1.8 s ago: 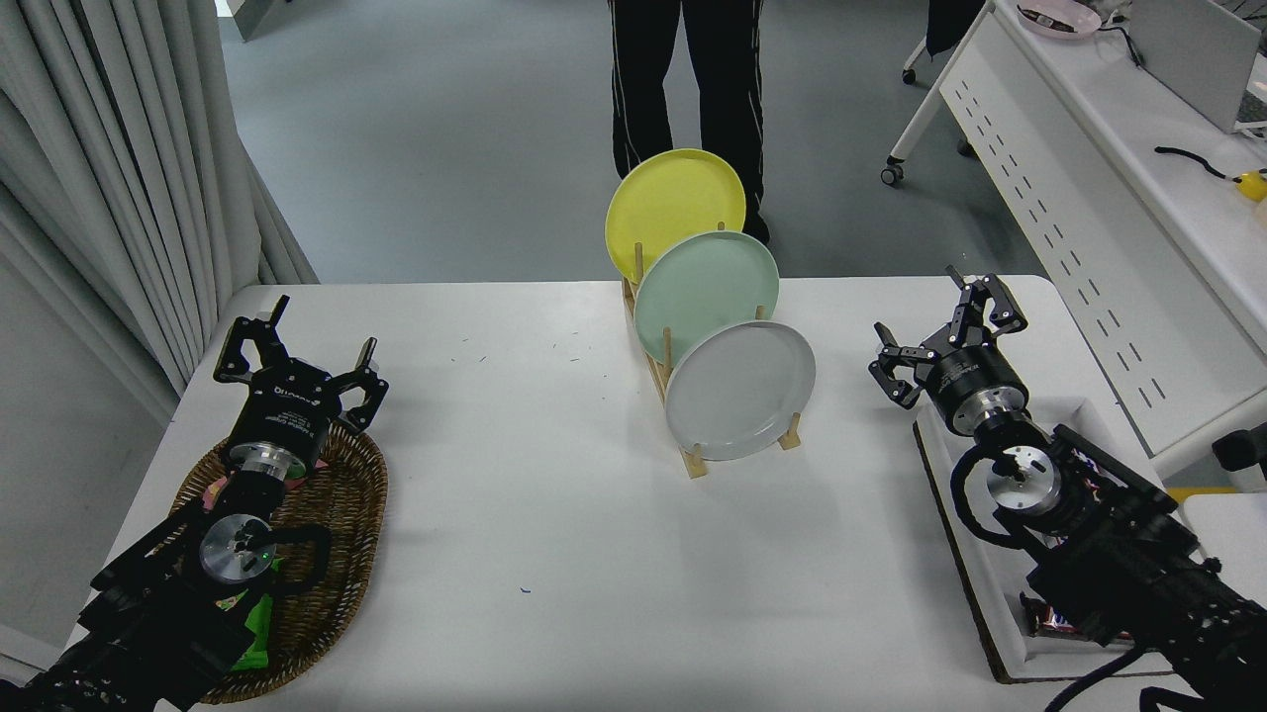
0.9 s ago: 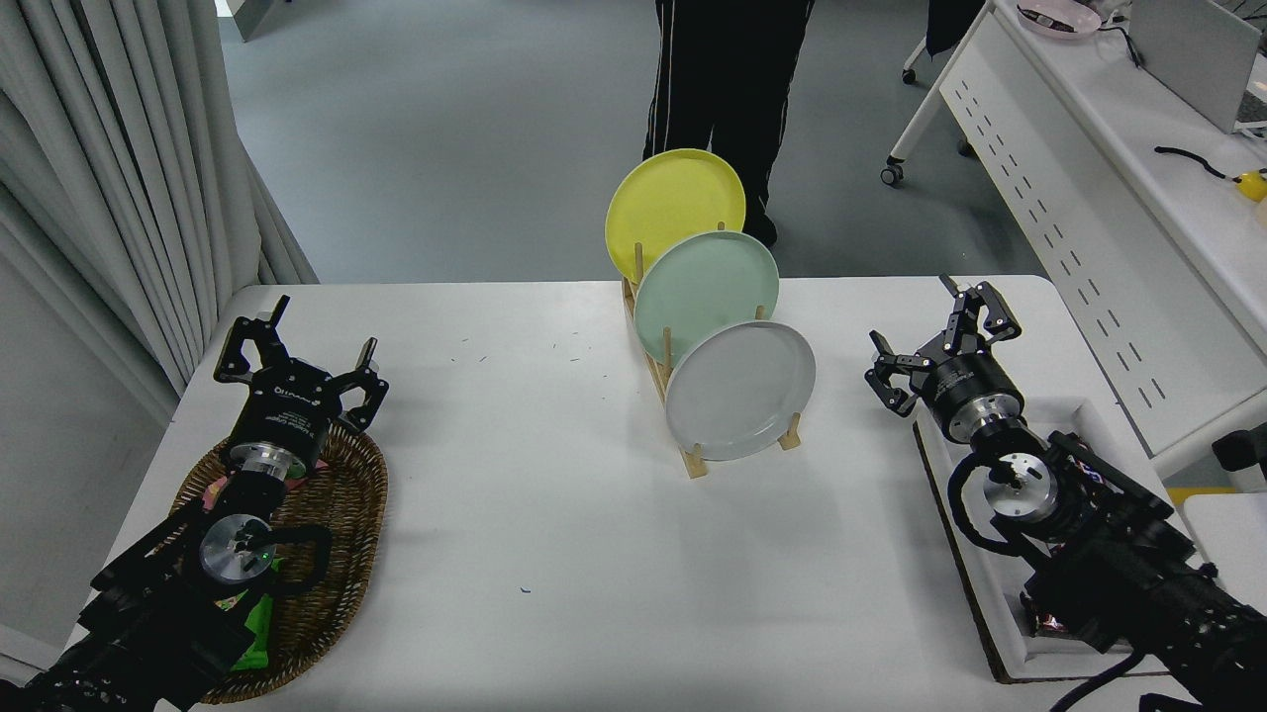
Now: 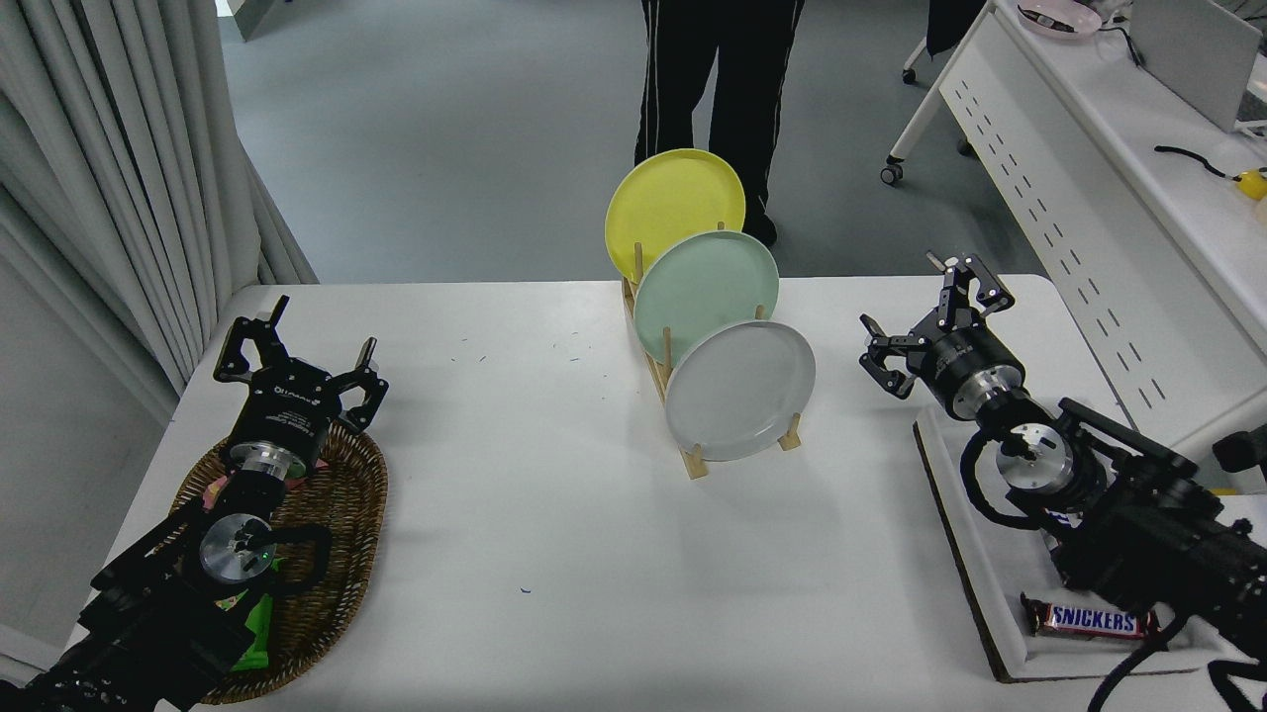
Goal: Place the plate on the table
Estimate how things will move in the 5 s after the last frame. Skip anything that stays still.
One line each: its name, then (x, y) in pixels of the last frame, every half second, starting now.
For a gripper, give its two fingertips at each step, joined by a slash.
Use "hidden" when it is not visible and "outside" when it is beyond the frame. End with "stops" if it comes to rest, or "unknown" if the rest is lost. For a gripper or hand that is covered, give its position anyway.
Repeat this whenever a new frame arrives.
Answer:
robot's right gripper: (942, 259)/(879, 314) (918, 233)/(868, 304) (853, 228)/(820, 308) (786, 258)/(776, 341) (768, 244)/(766, 325) (749, 265)/(748, 345) (752, 270)/(751, 340) (751, 276)/(751, 336) (753, 288)/(753, 330) (754, 297)/(754, 332) (751, 304)/(751, 324)

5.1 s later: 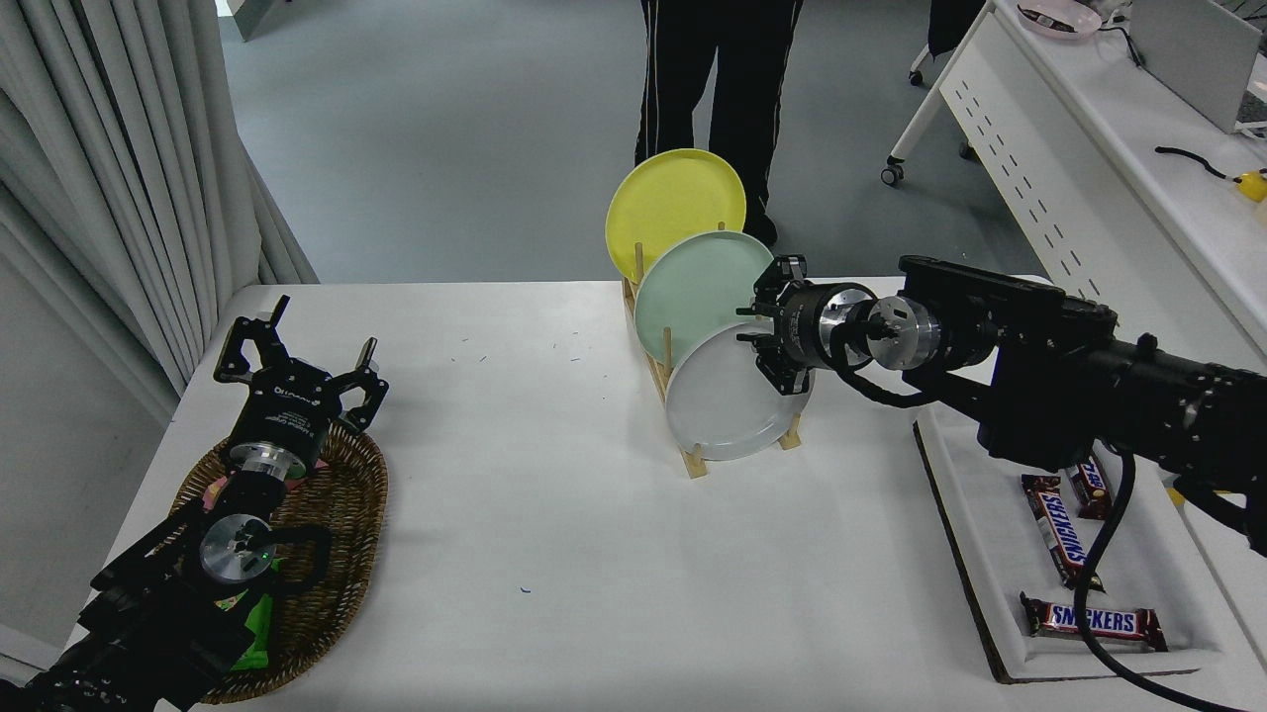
grey plate: (740, 390) (740, 390) (738, 389) (718, 381) (660, 348) (638, 426) (629, 538) (633, 586) stops
robot's right gripper: (751, 305)/(751, 325) (751, 311)/(751, 322) (750, 316)/(750, 316) (739, 304)/(739, 304) (705, 257)/(705, 257) (692, 340)/(692, 340) (697, 482)/(697, 482) (700, 534)/(700, 534) (707, 544)/(707, 544) (709, 544)/(709, 544) (726, 529)/(700, 554)

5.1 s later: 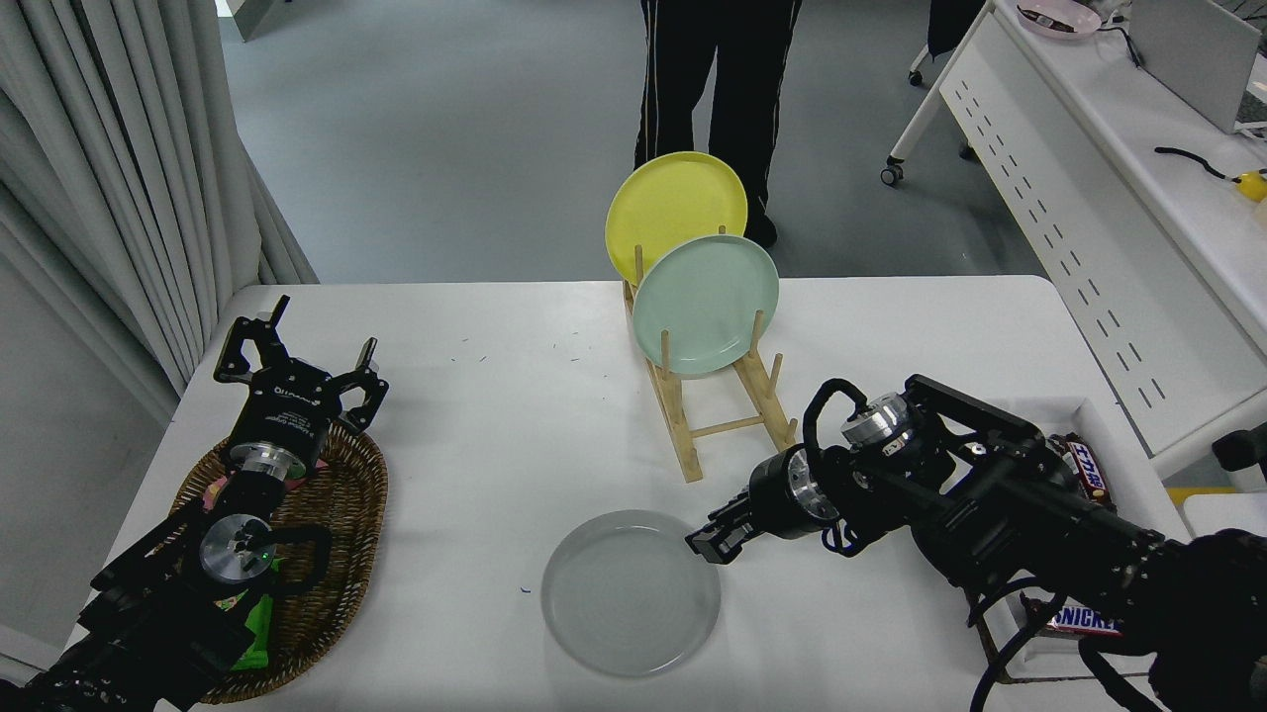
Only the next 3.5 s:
robot's right gripper: (728, 526)/(698, 555) (731, 504)/(684, 552) (638, 438)/(599, 505) (630, 308)/(588, 387) (764, 208)/(701, 274) (904, 172)/(826, 227) (965, 230)/(890, 279) (984, 260)/(909, 306)

